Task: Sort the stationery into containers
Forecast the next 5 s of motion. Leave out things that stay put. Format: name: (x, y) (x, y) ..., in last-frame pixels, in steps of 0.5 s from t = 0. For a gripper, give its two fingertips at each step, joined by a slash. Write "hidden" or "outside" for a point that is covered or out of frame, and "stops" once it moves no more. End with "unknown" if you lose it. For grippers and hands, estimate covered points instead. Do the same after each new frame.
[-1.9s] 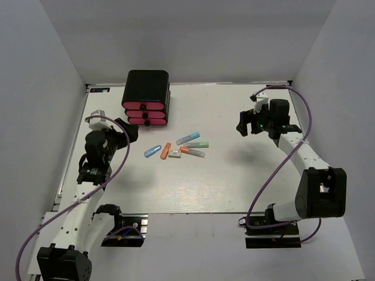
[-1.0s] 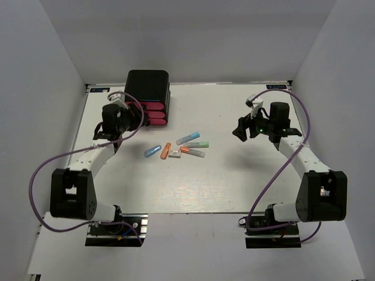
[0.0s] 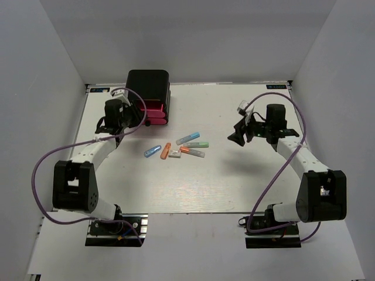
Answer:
first pink drawer: (144, 106) (143, 109) (143, 112) (143, 112) (143, 112) (143, 112) (143, 112) (143, 106) (144, 101) (144, 98) (144, 97)
small white eraser: (175, 154) (175, 154) (175, 154) (178, 155) (169, 130) (154, 109) (150, 109) hidden hidden hidden hidden
robot's left gripper: (141, 116)/(146, 115) (135, 126)/(149, 122) (127, 141)/(142, 136) (127, 147)/(142, 141) (132, 144)/(145, 137) (136, 140)/(148, 133) (137, 134)/(147, 129) (140, 122)/(148, 118) (141, 109)/(149, 104) (143, 112)/(151, 108) (143, 118)/(153, 113)
robot's right gripper: (227, 137)/(234, 127) (194, 156)/(194, 140) (175, 158)/(176, 144) (173, 157)/(173, 152) (174, 134)/(175, 127) (151, 110)/(152, 104) (147, 113)/(151, 98) (158, 102)/(163, 89) (189, 116)/(195, 104) (197, 122)/(203, 111) (200, 123)/(206, 112)

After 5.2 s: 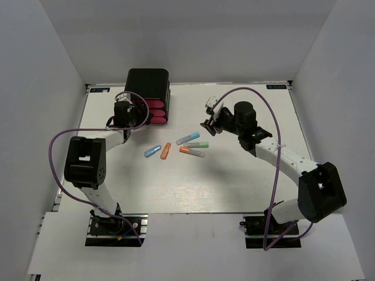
robot's left gripper: (143, 119)/(152, 115) (141, 119)/(148, 114) (139, 115)/(145, 112) (142, 114)/(146, 112) (141, 122)/(143, 121) (135, 126)/(145, 122) (136, 113)/(145, 107) (138, 121)/(146, 114) stops
robot's right gripper: (201, 123)/(207, 112) (203, 124)/(209, 113) (203, 125)/(210, 114) (203, 125)/(210, 114) (202, 129)/(209, 116) (196, 150)/(197, 136) stops

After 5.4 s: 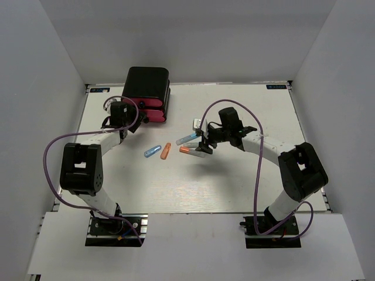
second pink drawer: (145, 107) (145, 107) (144, 109) (143, 114) stops
robot's left gripper: (140, 122)/(145, 114) (140, 118)/(145, 113) (142, 115)/(146, 112) (140, 128)/(145, 124) (135, 128)/(143, 121) (129, 139)/(139, 132) (130, 148)/(140, 141) (132, 151)/(141, 143) (133, 156)/(142, 148) stops
robot's right gripper: (195, 149)/(196, 136) (196, 150)/(197, 137) (196, 151)/(197, 137) (196, 151)/(197, 137) (199, 157)/(199, 150) (196, 158)/(196, 148) (191, 150)/(191, 149) (163, 113)/(163, 108) (192, 162)/(192, 153) (192, 161)/(193, 151) (191, 157)/(191, 153)

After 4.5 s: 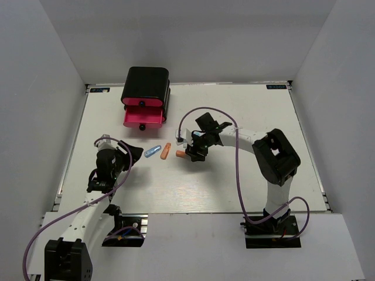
orange-capped highlighter: (188, 156) (188, 155) (170, 135) (151, 113) (144, 121) stops
green-capped highlighter: (196, 145) hidden hidden (196, 145) (196, 145) (196, 145) (196, 145) (196, 145) (196, 145) (185, 131) (150, 112)
robot's right gripper: (192, 161)/(193, 151) (191, 157)/(191, 153) (172, 126)/(173, 121) (154, 115)/(155, 110) (146, 117)/(147, 104) (163, 113)/(163, 113) (200, 158)/(198, 147) (199, 152)/(198, 142) (197, 148)/(196, 142) (193, 149)/(192, 145) (148, 108)/(148, 103)

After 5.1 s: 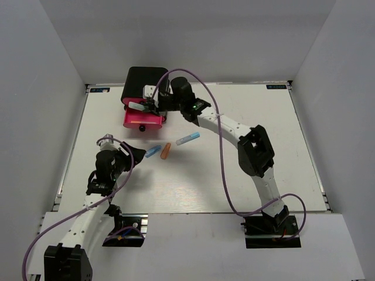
green-capped highlighter: (142, 108) (145, 114) (146, 120) (146, 121) (146, 121) (146, 121) (146, 121) hidden (146, 121) stops
blue-capped highlighter: (187, 139) (187, 139) (187, 139) (187, 139) (187, 139) (187, 139) (181, 126) (158, 117) (139, 120) (140, 118) (142, 117)
robot's left gripper: (136, 157)/(145, 151) (138, 153)/(148, 149) (151, 131)/(157, 132) (182, 126)/(191, 131) (184, 132)/(194, 137) (188, 137)/(193, 141) (184, 128)/(188, 129) (157, 121)/(161, 119) (137, 124)/(138, 119) (140, 116)/(139, 111) (145, 115)/(145, 103)
robot's right gripper: (143, 110)/(143, 105) (142, 114)/(143, 105) (163, 98)/(163, 98) (215, 122)/(221, 117) (222, 123)/(228, 119) (223, 123)/(229, 119) (223, 126)/(229, 122) (223, 128)/(229, 124) (223, 129)/(228, 124) (224, 133)/(230, 128) (224, 134)/(229, 128)

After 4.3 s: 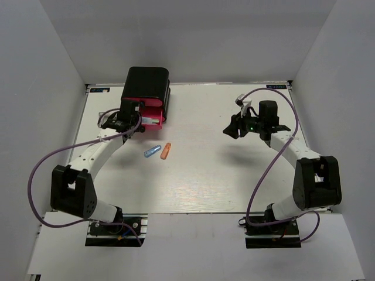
second pink drawer: (143, 117) (143, 117) (143, 117) (143, 116) (143, 116) (143, 115) (144, 111) (146, 105) stops
green-capped highlighter: (146, 121) (146, 121) (146, 121) (146, 120) (146, 119) (146, 119) (147, 113) hidden hidden hidden hidden
blue-capped highlighter: (139, 119) (142, 117) (144, 116) (145, 115) (145, 115) (145, 114) (145, 110) hidden hidden hidden hidden
robot's left gripper: (139, 121)/(139, 117) (142, 118)/(142, 113) (146, 105)/(146, 105) (141, 153)/(146, 149) (143, 143)/(150, 137) (141, 131)/(145, 127) (142, 124)/(146, 120) (144, 116)/(148, 111) (144, 129)/(151, 120) (145, 121)/(146, 119) (145, 117)/(146, 115)

